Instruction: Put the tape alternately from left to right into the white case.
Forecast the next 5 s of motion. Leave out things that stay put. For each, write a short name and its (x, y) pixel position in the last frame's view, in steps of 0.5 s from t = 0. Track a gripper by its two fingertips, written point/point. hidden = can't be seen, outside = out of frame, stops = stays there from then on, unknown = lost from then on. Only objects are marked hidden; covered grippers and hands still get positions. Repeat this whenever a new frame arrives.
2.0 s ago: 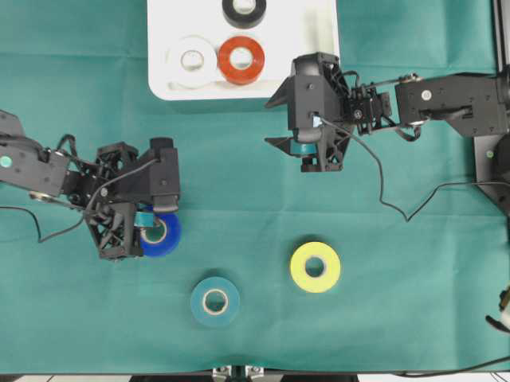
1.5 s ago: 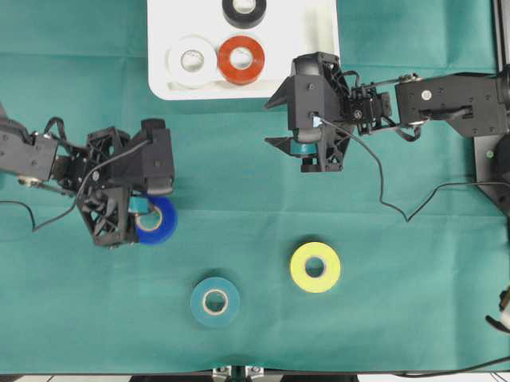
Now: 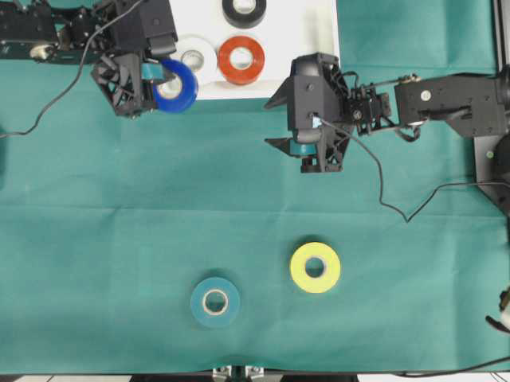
blue tape roll: (172, 86) (179, 44) (184, 24) (190, 11) stops
robot's left gripper: (174, 69)/(174, 72) (180, 17)/(181, 20) outside outside/(193, 9) outside/(183, 29) (171, 18)/(179, 74) (179, 79)/(178, 135) (171, 109)/(168, 164) stops
robot's right gripper: (267, 143)/(269, 103) (267, 144)/(268, 105) (267, 144)/(268, 105) (266, 144)/(268, 105) (267, 145)/(268, 105) (266, 144)/(268, 105) (266, 144)/(268, 105) (266, 144)/(268, 105) (267, 154)/(267, 115) (277, 194)/(272, 154) (293, 223)/(286, 183)

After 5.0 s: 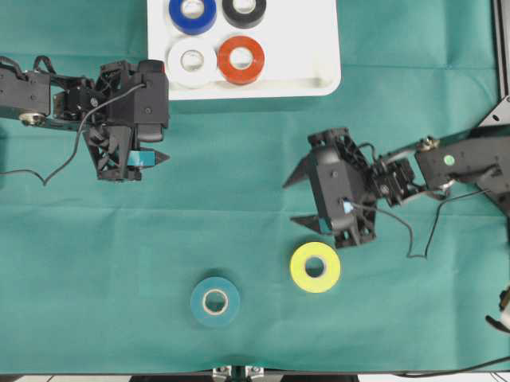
yellow tape roll: (315, 267) (315, 267) (315, 267) (315, 267) (315, 267) (313, 264) (309, 259) (301, 225) (292, 179) (287, 128) (293, 82)
robot's left gripper: (171, 110)/(169, 165) (170, 111)/(169, 165) (170, 113)/(169, 167) (170, 113)/(170, 167) (170, 113)/(170, 167) (169, 114)/(169, 168) (169, 116)/(168, 170) (169, 120)/(167, 174) stops
robot's right gripper: (293, 223)/(286, 183) (311, 260)/(302, 220) (314, 265)/(306, 226) (312, 265)/(306, 227) (313, 266)/(307, 229) (308, 256)/(306, 242) (306, 258)/(303, 243) (302, 222)/(302, 206) (289, 165)/(291, 150) (285, 119)/(288, 104) (295, 60)/(302, 46)

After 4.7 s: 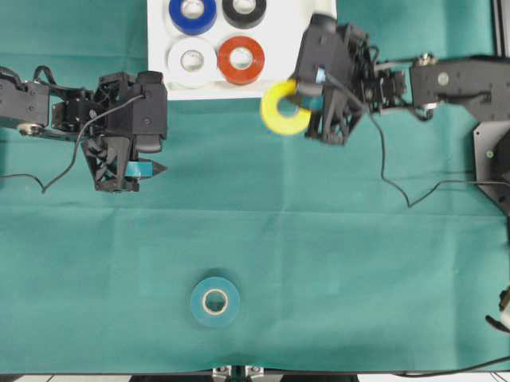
yellow tape roll: (286, 107) (299, 65) (297, 50) (294, 53) (291, 62) stops
robot's left gripper: (169, 121)/(167, 175) (168, 122)/(166, 176) (168, 122)/(166, 176) (168, 122)/(166, 176) (168, 122)/(165, 176) (168, 122)/(166, 176) (168, 122)/(166, 176) (168, 122)/(166, 176) (168, 122)/(166, 176) (168, 140)/(168, 193) (187, 182)/(188, 235)
robot's right gripper: (287, 97)/(291, 83) (301, 47)/(308, 34) (298, 40)/(305, 28) (293, 49)/(309, 17) (292, 52)/(311, 15) (292, 52)/(311, 14) (284, 70)/(300, 31) (286, 116)/(295, 73) (296, 145)/(302, 102) stops

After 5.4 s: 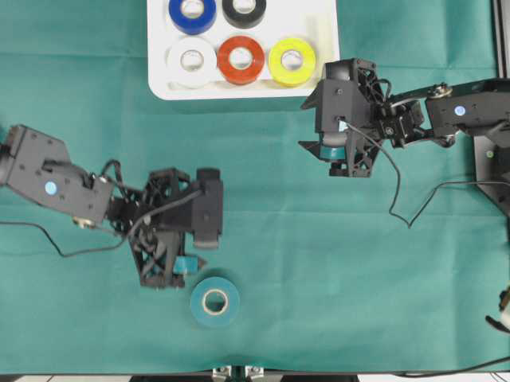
teal tape roll: (215, 302) (215, 302) (215, 302) (215, 302) (215, 302) (215, 301) (218, 291) (205, 286) (196, 266) (196, 224) (199, 164)
robot's left gripper: (209, 217)/(205, 272) (208, 248)/(202, 303) (215, 255)/(210, 310) (221, 256)/(216, 310) (223, 252)/(219, 305) (222, 265)/(221, 290) (221, 274)/(220, 276) (210, 270)/(210, 273) (200, 260)/(200, 263) (197, 216)/(197, 219) (206, 142)/(206, 145)

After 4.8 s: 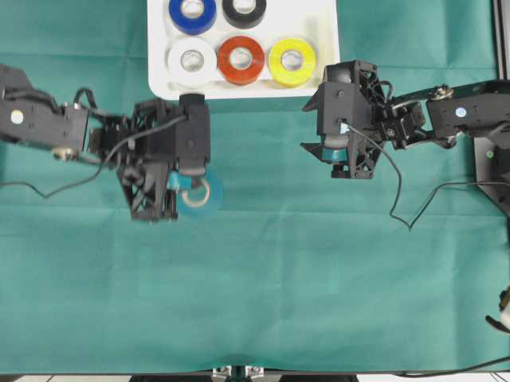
teal tape roll: (198, 193) (202, 124) (212, 59) (227, 22) (243, 15) (259, 16) (276, 17) (284, 13) (287, 10) stops
robot's left gripper: (203, 178)/(203, 180) (207, 103)/(207, 105) (216, 39)/(216, 41) outside/(230, 1) outside outside outside outside/(270, 20) outside/(268, 21) outside/(246, 57) (232, 30)/(226, 92)

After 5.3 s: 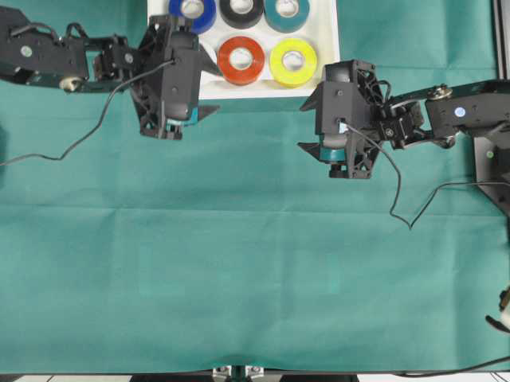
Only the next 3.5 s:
robot's left gripper: (225, 58)/(219, 119) (208, 87)/(204, 147) (198, 88)/(194, 147) (178, 86)/(175, 147) (147, 84)/(146, 146) (119, 83)/(120, 146) (101, 80)/(102, 144) (88, 81)/(90, 144)
robot's right gripper: (301, 149)/(305, 106) (301, 149)/(305, 106) (300, 148)/(304, 105) (303, 146)/(308, 102) (317, 142)/(323, 97) (333, 143)/(338, 98) (367, 147)/(369, 100) (392, 153)/(392, 104)

